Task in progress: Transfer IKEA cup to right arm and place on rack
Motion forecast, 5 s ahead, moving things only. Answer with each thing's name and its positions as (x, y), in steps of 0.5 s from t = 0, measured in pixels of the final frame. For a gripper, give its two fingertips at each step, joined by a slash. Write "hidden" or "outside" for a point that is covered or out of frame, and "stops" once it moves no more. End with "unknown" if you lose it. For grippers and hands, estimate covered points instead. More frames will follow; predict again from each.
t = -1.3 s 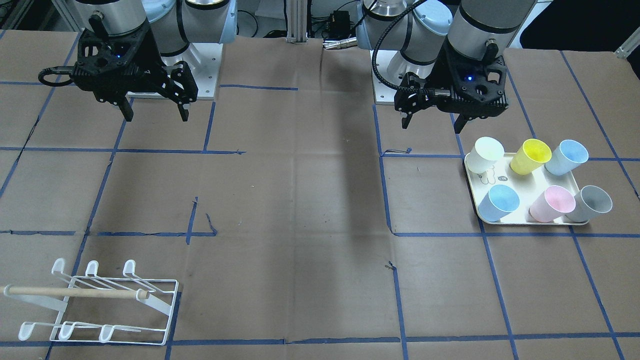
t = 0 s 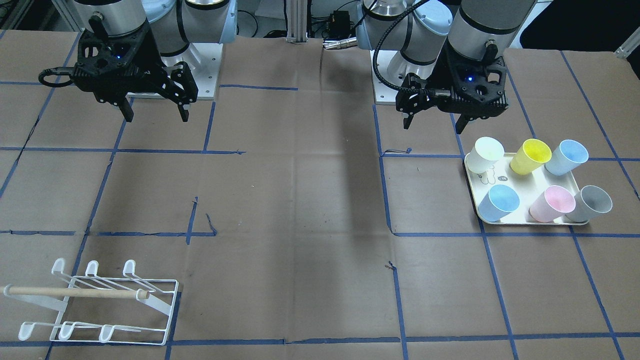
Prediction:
light blue cup: (499, 203) (499, 203) (499, 203) (499, 203) (499, 203) (499, 203) (502, 200) (506, 198) (511, 195) (534, 199) (507, 216)
robot's left gripper: (455, 132)/(407, 127) (482, 130)/(438, 126) (525, 140)/(485, 137) (527, 163)/(489, 162) (509, 190)/(474, 189) (502, 199)/(468, 199) (497, 196)/(470, 196) (486, 189)/(486, 189) (501, 185)/(500, 185) (530, 183)/(529, 183) (516, 208)/(515, 207)
robot's right gripper: (185, 119)/(135, 119) (185, 119)/(135, 120) (185, 119)/(135, 120) (185, 119)/(135, 120) (185, 119)/(135, 119) (185, 119)/(135, 119) (185, 119)/(135, 119) (189, 124)/(140, 125) (205, 145)/(159, 144) (223, 163)/(198, 160) (236, 153)/(231, 156)

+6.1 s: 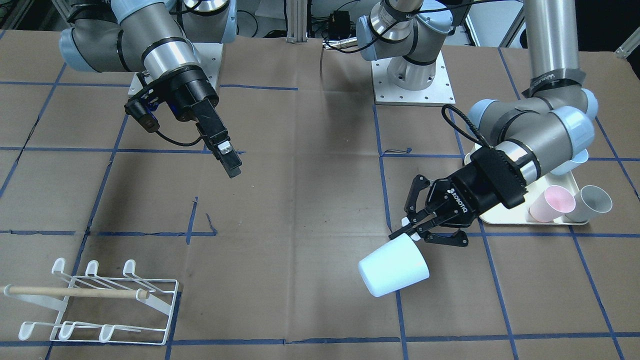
light blue cup: (394, 267) (344, 225) (307, 196) (302, 196) (296, 196) stops
robot's left gripper: (391, 241)/(391, 239) (343, 202)/(343, 200) (311, 174)/(310, 173) (305, 174)/(305, 173) (298, 177)/(297, 176) stops
robot's right gripper: (237, 168)/(237, 175) (224, 182)/(226, 187) (222, 192)/(224, 194) (233, 190)/(237, 190) (248, 185)/(249, 186) (260, 185)/(261, 184) (267, 185)/(267, 183) (281, 197)/(279, 194) (285, 206)/(283, 202) (288, 210)/(285, 205) (290, 214)/(288, 210)

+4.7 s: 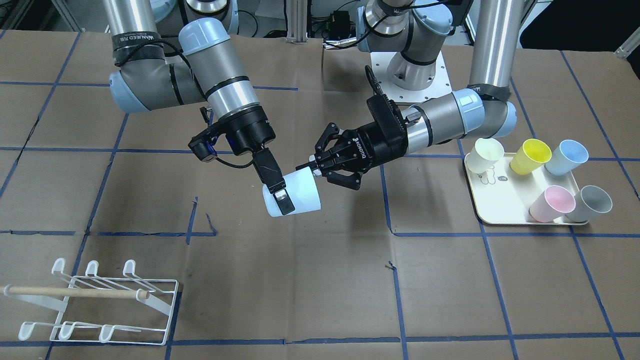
light blue cup: (293, 195) (294, 193) (294, 191) (289, 192) (253, 210) (194, 234) (118, 270) (70, 312) (77, 326) (84, 339) (87, 339)
robot's left gripper: (297, 174)/(296, 173) (297, 174)/(296, 173) (299, 178)/(296, 171) (308, 189)/(296, 161) (351, 199)/(327, 156) (411, 217)/(377, 174) (472, 282)/(426, 250) (460, 271)/(411, 260) (465, 203)/(419, 203) (460, 171)/(413, 170) (448, 153)/(403, 150)
robot's right gripper: (288, 211)/(285, 207) (291, 213)/(288, 210) (292, 211)/(289, 208) (294, 210)/(291, 207) (271, 223)/(270, 221) (192, 255)/(178, 257) (126, 285)/(88, 291) (84, 337)/(36, 342) (91, 357)/outside (101, 359)/outside (105, 358)/outside

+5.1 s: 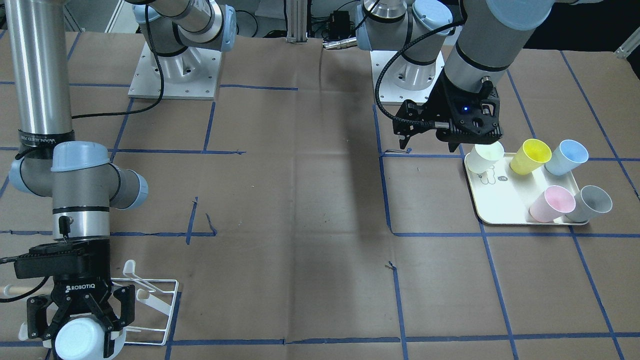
light blue cup: (88, 339) (99, 337) (109, 336) (115, 335) stops
white cup: (485, 155) (485, 155) (485, 155) (485, 155) (485, 155) (485, 155) (485, 155) (486, 156) (490, 158) (517, 168) (563, 188)
robot's left gripper: (449, 150)/(404, 148) (489, 149)/(448, 146) (528, 134)/(488, 133) (518, 123)/(481, 122) (506, 138)/(471, 139) (494, 145)/(463, 146) (492, 149)/(462, 150) (490, 152)/(470, 152) (479, 152)/(478, 152) (498, 153)/(497, 153) (552, 168)/(551, 167)
robot's right gripper: (105, 358)/outside (114, 352)/(53, 359) (110, 344)/(45, 354) (140, 305)/(89, 314) (204, 242)/(175, 255) (221, 228)/(214, 239) stops

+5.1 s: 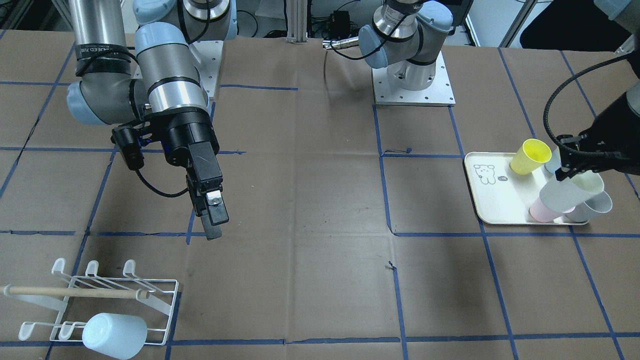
white cup: (571, 191) (530, 236) (488, 280) (414, 276) (357, 268) (337, 253) (317, 238) (306, 230) stops
robot's left gripper: (558, 176)/(557, 175) (537, 227)/(536, 226) (484, 251)/(483, 250) (402, 252)/(401, 251) (358, 242)/(358, 241) (329, 212)/(329, 211) (319, 205)/(318, 204) (311, 210)/(311, 209) stops
robot's right gripper: (220, 224)/(216, 237) (221, 224)/(216, 237) (222, 226)/(217, 238) (221, 226)/(216, 238) (219, 228)/(215, 238) (216, 228)/(212, 239) (215, 229)/(211, 240) (221, 230)/(217, 238) (234, 229)/(240, 230) (252, 224)/(260, 224) (269, 230)/(273, 230)

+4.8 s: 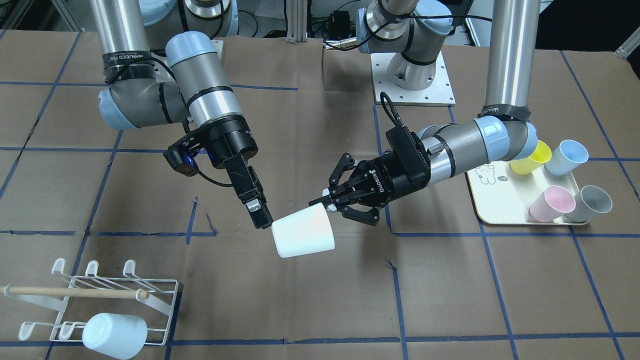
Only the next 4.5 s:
white cup: (303, 232) (303, 232) (303, 232) (303, 232) (303, 232) (304, 231) (304, 231) (302, 234) (256, 252) (188, 276)
robot's left gripper: (310, 209)/(309, 208) (309, 209)/(309, 208) (309, 210)/(309, 208) (309, 210)/(309, 208) (309, 209)/(309, 208) (309, 209)/(309, 208) (314, 220)/(306, 200) (336, 230)/(315, 182) (391, 249)/(361, 201) (455, 308)/(408, 267)
robot's right gripper: (262, 226)/(268, 226) (279, 237)/(281, 235) (289, 239)/(289, 238) (297, 242)/(296, 240) (299, 246)/(298, 244) (302, 248)/(301, 246) (302, 248)/(301, 246) (302, 249)/(301, 248) (271, 266)/(274, 263) (187, 294)/(184, 294)

